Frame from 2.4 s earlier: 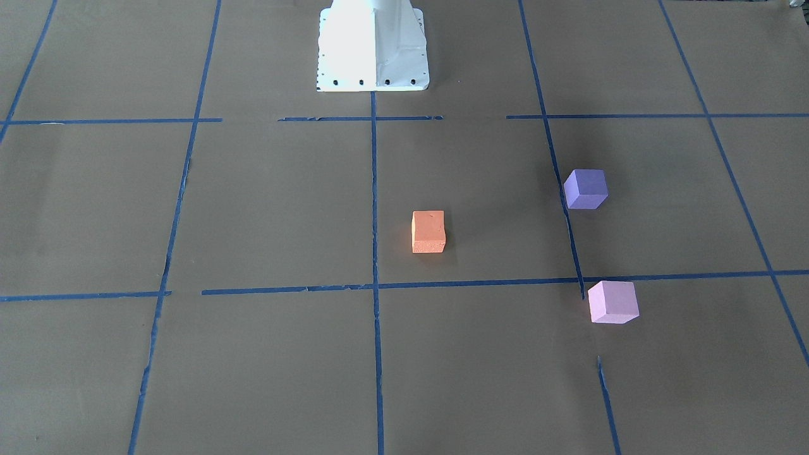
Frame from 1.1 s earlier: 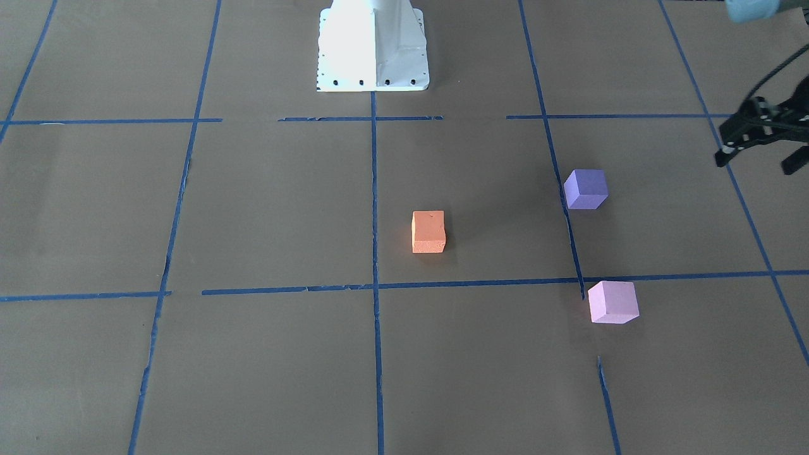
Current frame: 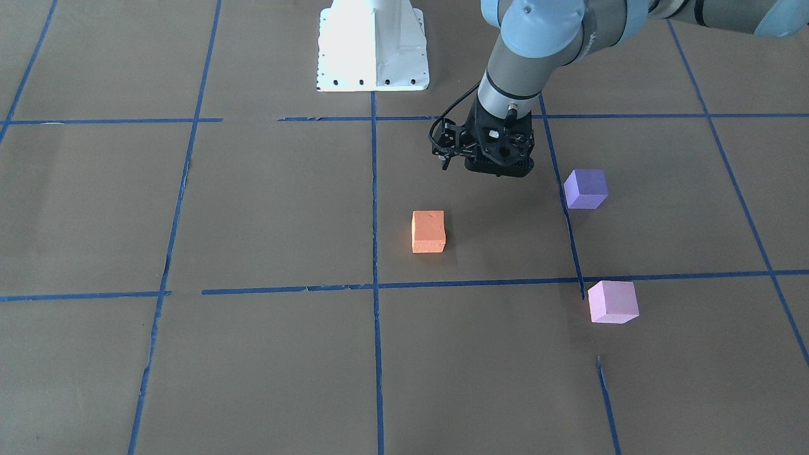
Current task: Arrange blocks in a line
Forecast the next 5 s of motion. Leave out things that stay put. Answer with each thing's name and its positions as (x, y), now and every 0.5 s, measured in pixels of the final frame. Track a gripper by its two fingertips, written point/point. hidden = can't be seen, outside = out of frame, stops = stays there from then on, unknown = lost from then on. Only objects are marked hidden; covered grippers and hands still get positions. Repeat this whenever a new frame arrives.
orange block: (429, 231) (429, 231) (429, 231) (428, 231) (427, 231) (426, 231) (443, 225) (493, 216) (558, 224) (585, 231) (594, 231)
robot's left gripper: (495, 172)/(447, 165) (468, 201)/(421, 202) (458, 218)/(412, 221) (450, 222)/(406, 225) (449, 228)/(407, 230) (443, 230)/(408, 232) (440, 224)/(416, 225) (505, 207)/(480, 209) (575, 220)/(549, 221) (602, 240)/(576, 241) (605, 230)/(581, 230)

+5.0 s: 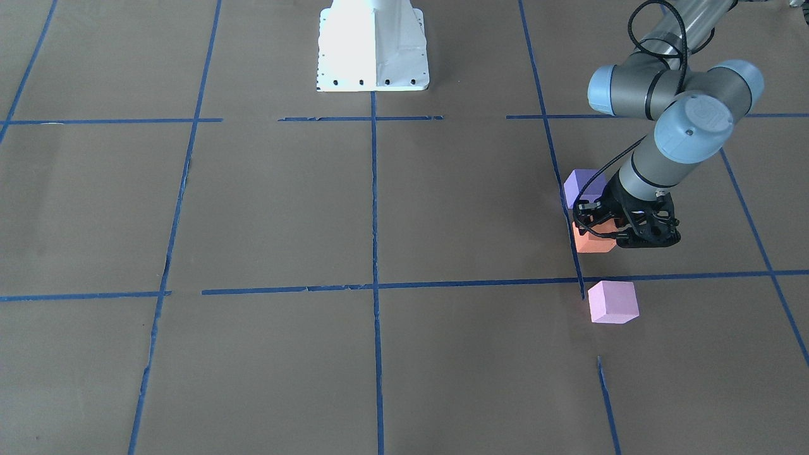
robot's left gripper: (605, 231)/(580, 231) (606, 230)/(582, 231) (608, 232)/(585, 233) (615, 232)/(579, 233) (620, 232)/(577, 233) (657, 237)/(607, 231) (803, 241)/(741, 233) outside outside outside outside

